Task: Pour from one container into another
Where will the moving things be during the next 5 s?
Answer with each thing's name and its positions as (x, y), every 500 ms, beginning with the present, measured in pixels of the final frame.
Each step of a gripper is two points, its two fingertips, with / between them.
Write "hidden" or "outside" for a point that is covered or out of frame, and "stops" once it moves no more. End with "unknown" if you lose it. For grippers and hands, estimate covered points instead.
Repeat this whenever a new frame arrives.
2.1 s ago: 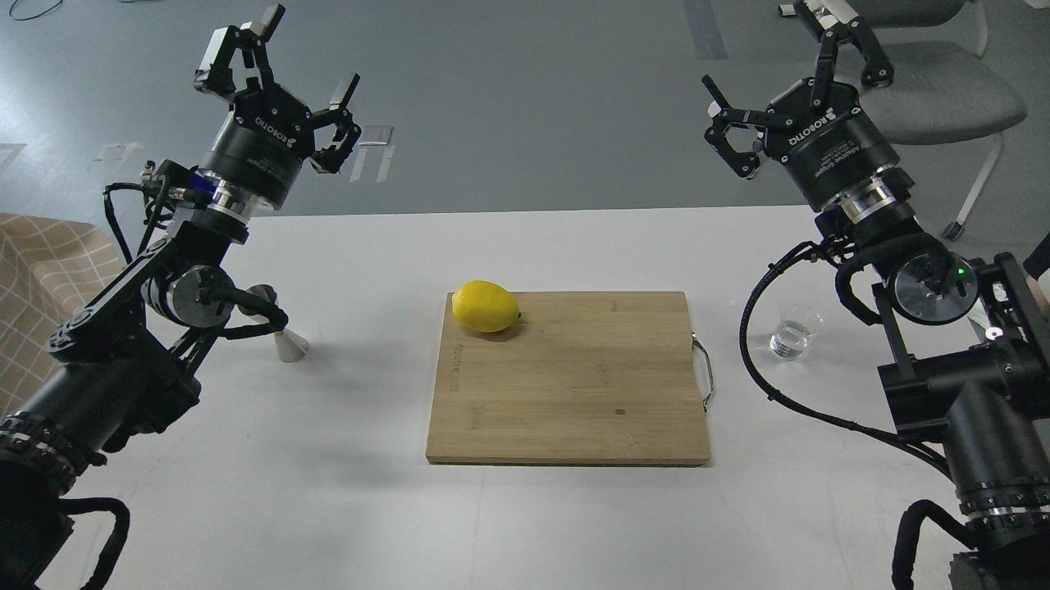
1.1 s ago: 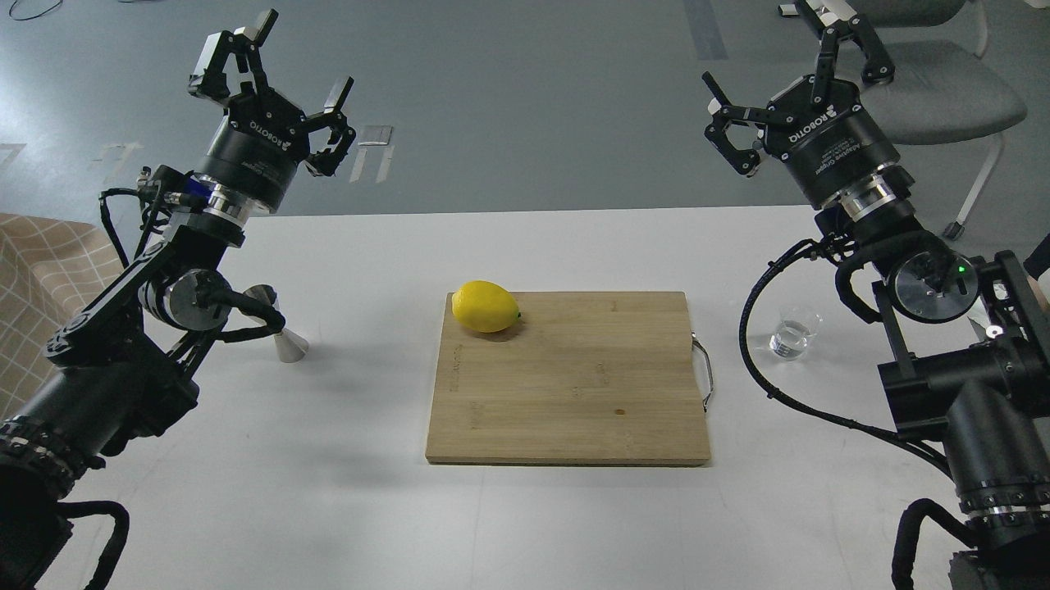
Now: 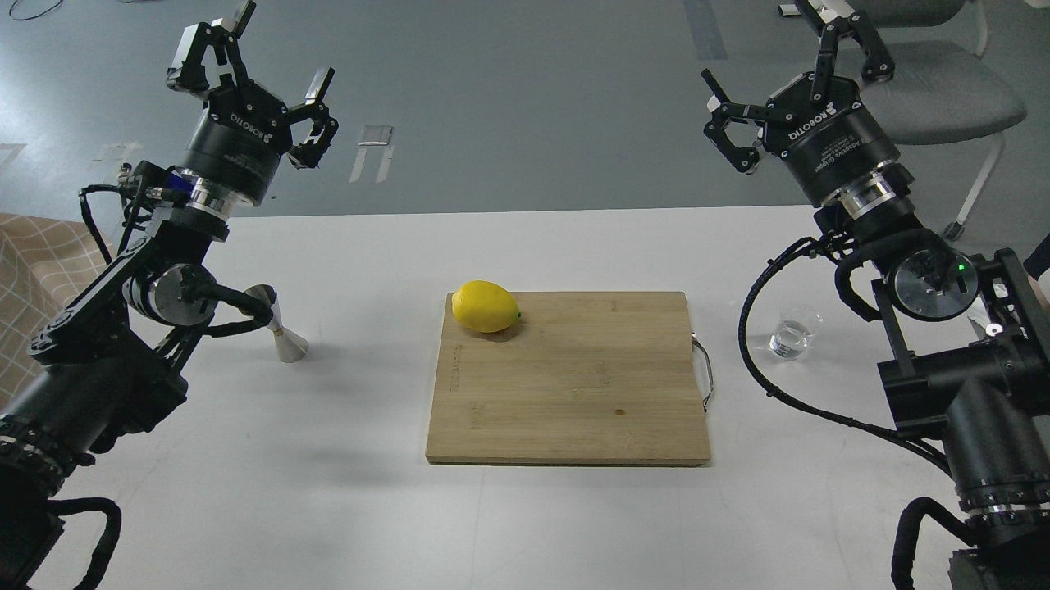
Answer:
robot's left gripper: (252, 8)/(325, 68) (285, 19)/(346, 85) (283, 28)/(346, 92) (263, 17)/(332, 80) (256, 18)/(324, 82) (253, 19)/(321, 83) outside/(301, 63) (311, 16)/(314, 62) (346, 136)/(299, 110) (298, 186)/(240, 141) (237, 213)/(171, 165)

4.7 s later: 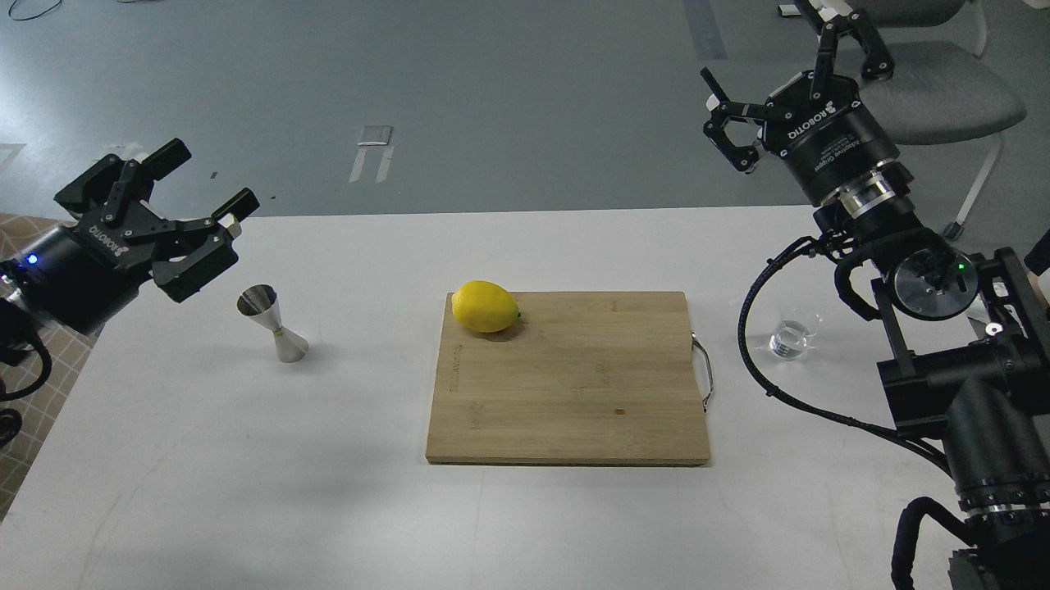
robot's left gripper: (264, 196)/(201, 150) (229, 248)/(166, 201) (206, 293)/(143, 252) (208, 350)/(149, 315) (235, 374)/(179, 350) (271, 356)/(216, 338) (299, 355)/(247, 339) (299, 338)/(245, 325) (311, 328)/(258, 318) (316, 321)/(280, 315) (300, 313)/(290, 312)

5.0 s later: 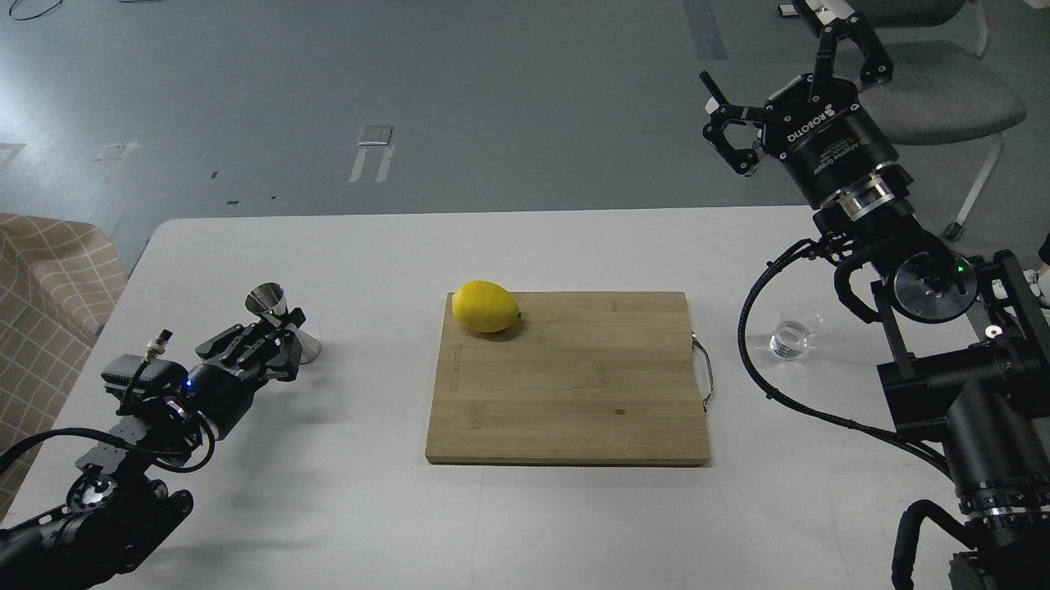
steel jigger: (282, 323) (284, 290) (330, 165) (427, 166) (516, 219) (604, 274) (611, 297) (604, 312) (601, 323) (594, 327) (589, 330)
robot's left gripper: (299, 313)/(290, 312) (296, 280)/(296, 280) (341, 161)/(340, 161) (450, 162)/(450, 161) (554, 206)/(553, 206) (633, 282)/(632, 282) (626, 295)/(626, 295) (620, 318)/(620, 318) (614, 323)/(614, 323) (608, 335)/(607, 335) (604, 336)/(602, 333)
robot's right gripper: (790, 8)/(706, 74) (790, 8)/(706, 74) (791, 8)/(706, 74) (799, 3)/(712, 69) outside/(722, 60) outside/(727, 58) stops

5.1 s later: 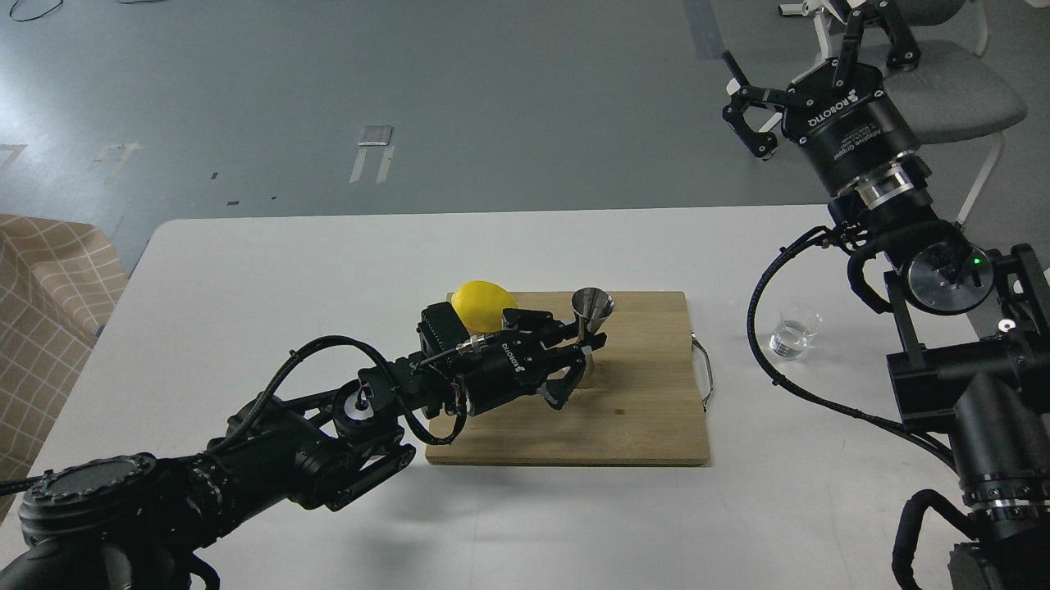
steel jigger: (587, 331) (584, 337) (581, 343) (575, 350) stops
robot's left gripper: (603, 337)/(600, 333) (600, 344)/(595, 338) (602, 355)/(589, 338) (605, 370)/(578, 334) (600, 376)/(567, 331) (582, 381)/(549, 335) (551, 380)/(519, 334) (515, 378)/(484, 332) (470, 346)/(434, 308) (391, 213)/(347, 204) (281, 25)/(300, 84)

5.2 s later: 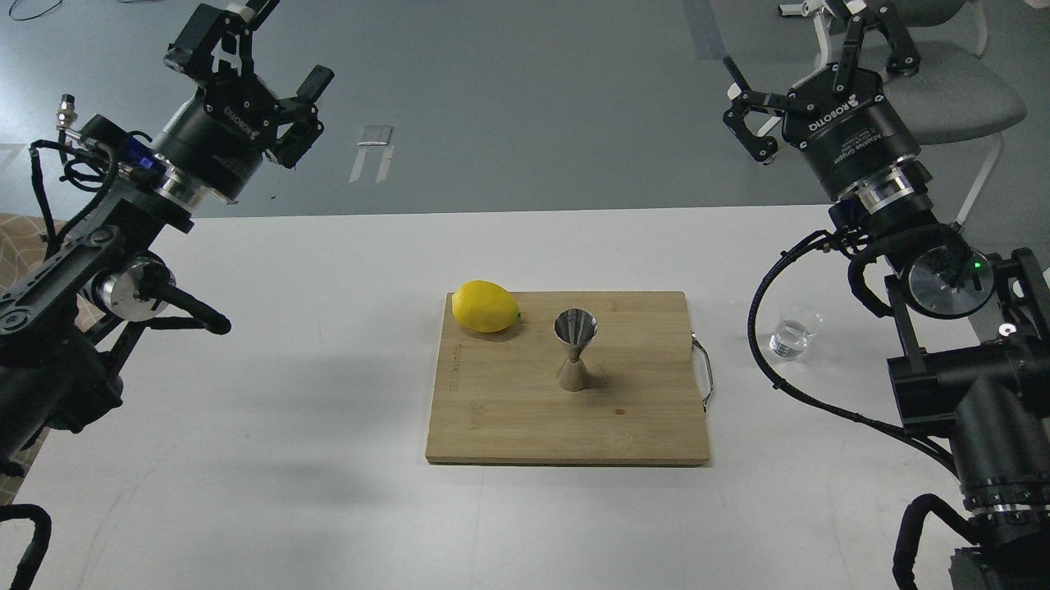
robot's left gripper: outside/(325, 67) (295, 31)/(367, 90) (301, 55)/(371, 111) (301, 58)/(370, 114) (301, 61)/(370, 117) (304, 69)/(371, 124) (305, 71)/(373, 126) (309, 73)/(376, 127) stops
robot's right gripper: outside/(729, 60) (818, 7)/(729, 69) (813, 23)/(727, 85) (835, 57)/(748, 115) (880, 87)/(786, 132) (925, 147)/(829, 179) (942, 224)/(851, 242) (924, 274)/(843, 285) (902, 296)/(825, 306) (898, 314)/(823, 324) (887, 324)/(814, 334)

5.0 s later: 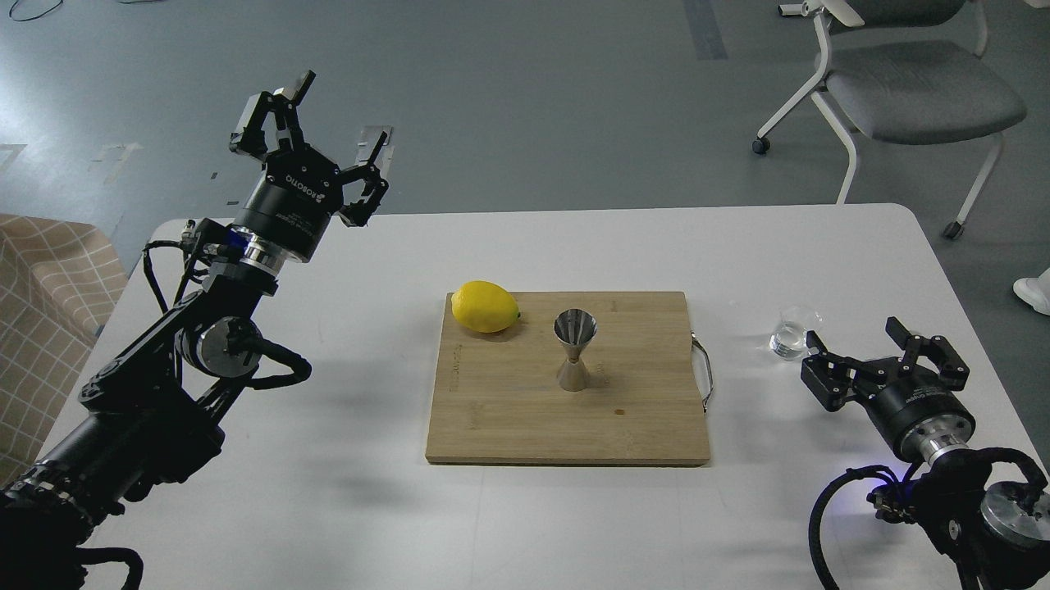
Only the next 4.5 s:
robot's right gripper: (887, 325)/(813, 335) (869, 341)/(799, 351) (864, 340)/(794, 351) (859, 338)/(791, 348) (853, 337)/(785, 349) (841, 337)/(774, 351) (840, 331)/(774, 344) stops

